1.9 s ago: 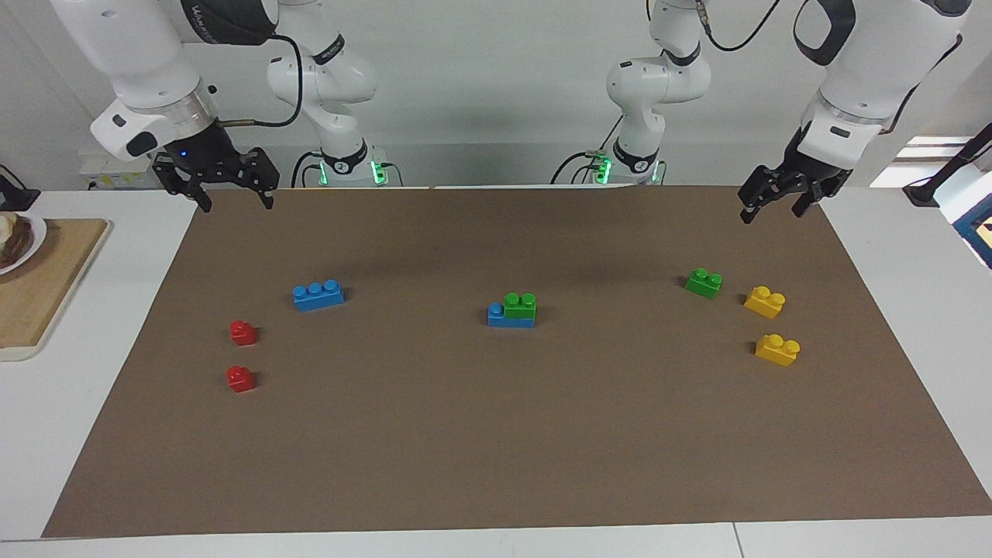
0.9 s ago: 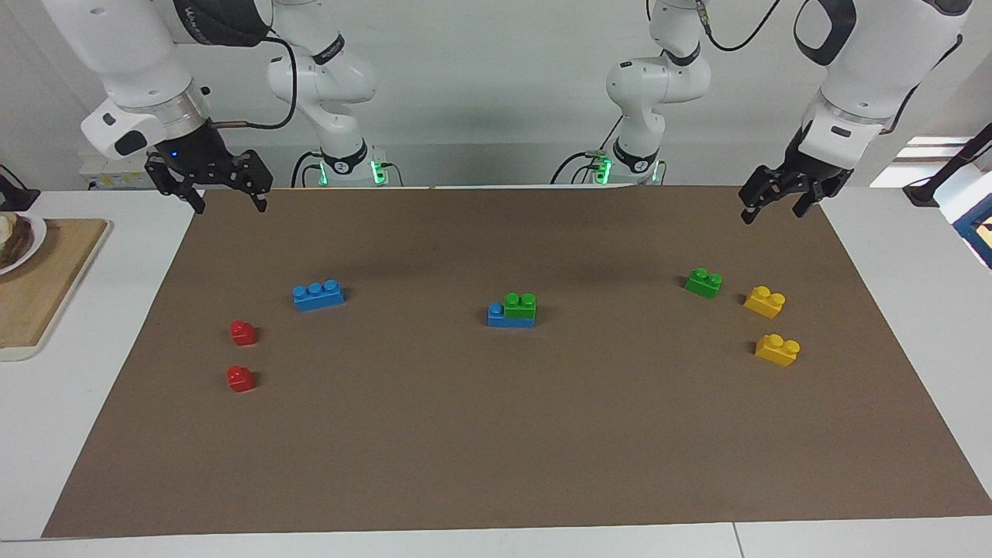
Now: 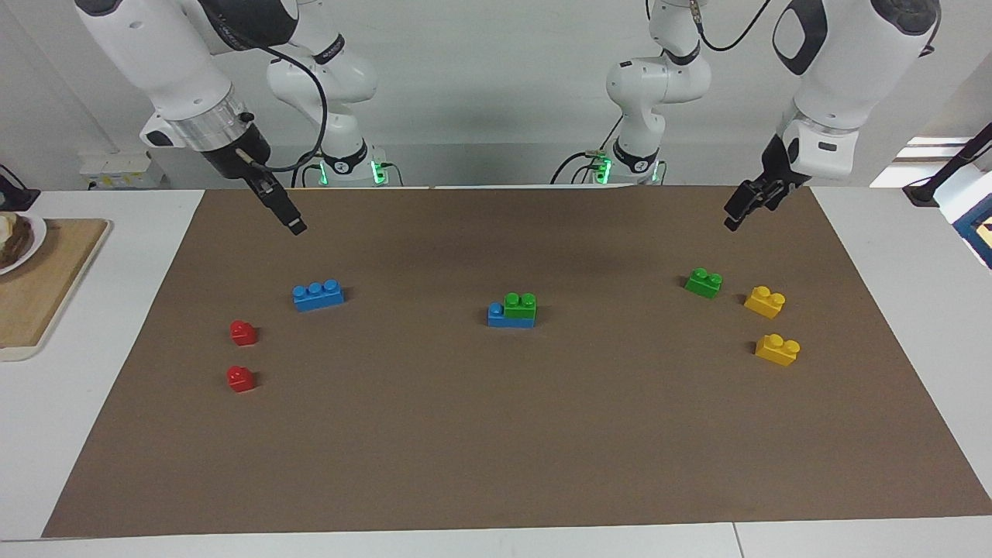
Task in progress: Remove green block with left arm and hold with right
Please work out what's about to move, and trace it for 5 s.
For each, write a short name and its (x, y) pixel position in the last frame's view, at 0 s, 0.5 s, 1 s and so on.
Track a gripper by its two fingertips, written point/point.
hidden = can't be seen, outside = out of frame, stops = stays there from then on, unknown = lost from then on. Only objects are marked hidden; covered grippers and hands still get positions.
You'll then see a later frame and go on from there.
robot's left gripper: (722, 227)/(752, 203) (681, 231)/(688, 196) (649, 239)/(643, 204) (595, 257)/(584, 223) (573, 287)/(559, 253) (554, 303)/(541, 269) (538, 308)/(526, 275) (530, 319)/(519, 285) (530, 321)/(519, 287) (530, 321)/(519, 287) (527, 317)/(523, 304)
robot's right gripper: (294, 204)/(309, 232) (348, 226)/(353, 262) (392, 258)/(391, 298) (449, 272)/(447, 309) (471, 278)/(470, 312) (485, 291)/(483, 327) (496, 295)/(494, 330) (500, 298)/(499, 331) (502, 309)/(502, 324) stops

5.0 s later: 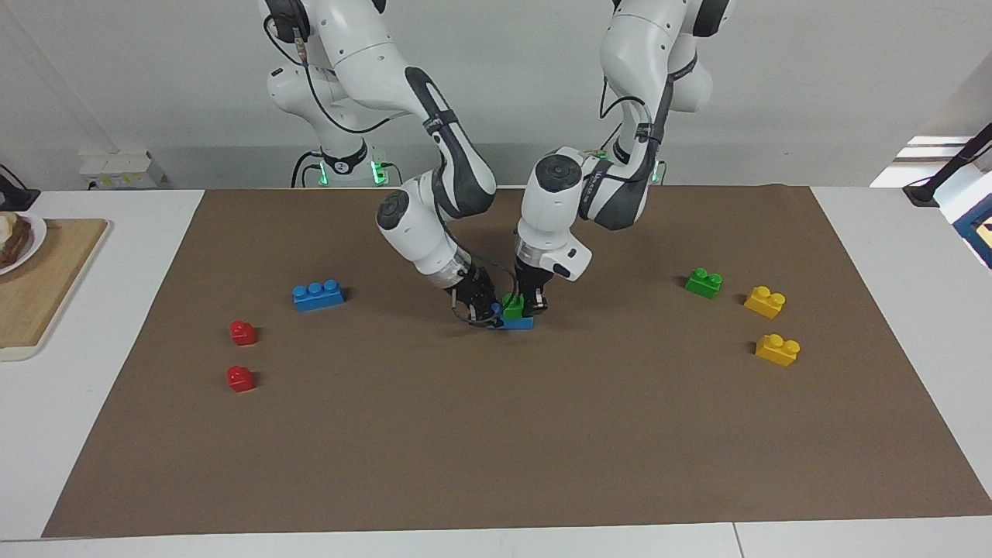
green block: (518, 305) (523, 300) (557, 278) (632, 284) (671, 284) (701, 304) (705, 319) (701, 327) stops
long blue block: (510, 318) (510, 318) (505, 319) (466, 328) (416, 335) (341, 334) (320, 335) (319, 340) stops
robot's left gripper: (527, 318)/(522, 302) (527, 315)/(523, 301) (569, 286)/(563, 273) (641, 298)/(641, 284) (694, 302)/(700, 290) (710, 321)/(715, 310) (714, 336)/(719, 325) (709, 341)/(714, 331) (708, 342)/(715, 331) (708, 347)/(724, 322) (732, 327)/(750, 300)
robot's right gripper: (501, 313)/(501, 325) (501, 313)/(501, 326) (501, 313)/(501, 326) (471, 322)/(471, 336) (369, 333)/(369, 348) (316, 333)/(315, 347) (311, 335)/(311, 348) (310, 338)/(309, 351) (306, 328)/(305, 360) (294, 312)/(295, 347) (264, 281)/(285, 306)

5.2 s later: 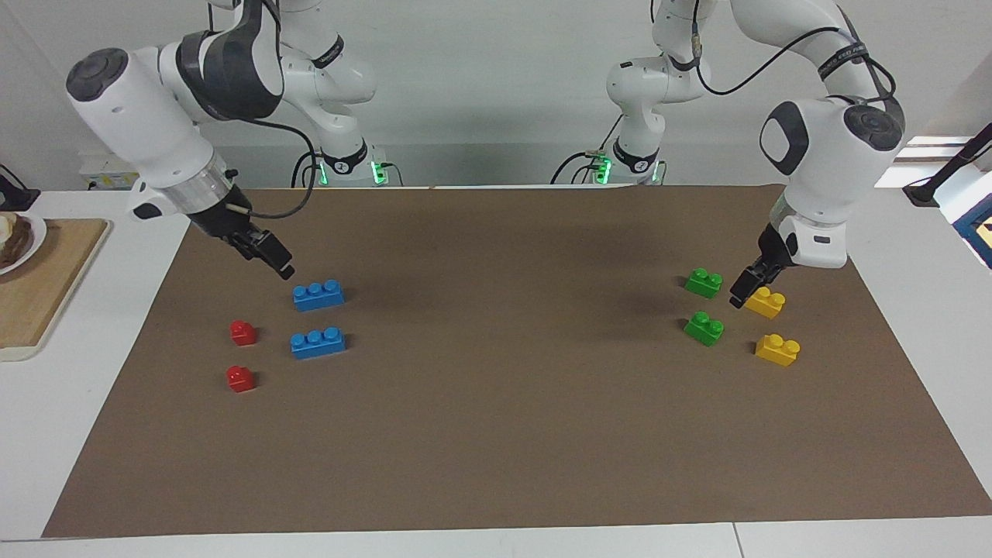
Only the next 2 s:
robot's left gripper: (739, 305)/(766, 282) (745, 243)/(788, 232) (738, 210)/(784, 202) (743, 211)/(791, 207) (748, 211)/(797, 207)
robot's right gripper: (254, 258)/(288, 276) (227, 210)/(277, 214) (210, 196)/(265, 195) (205, 196)/(261, 196) (201, 198)/(258, 199)

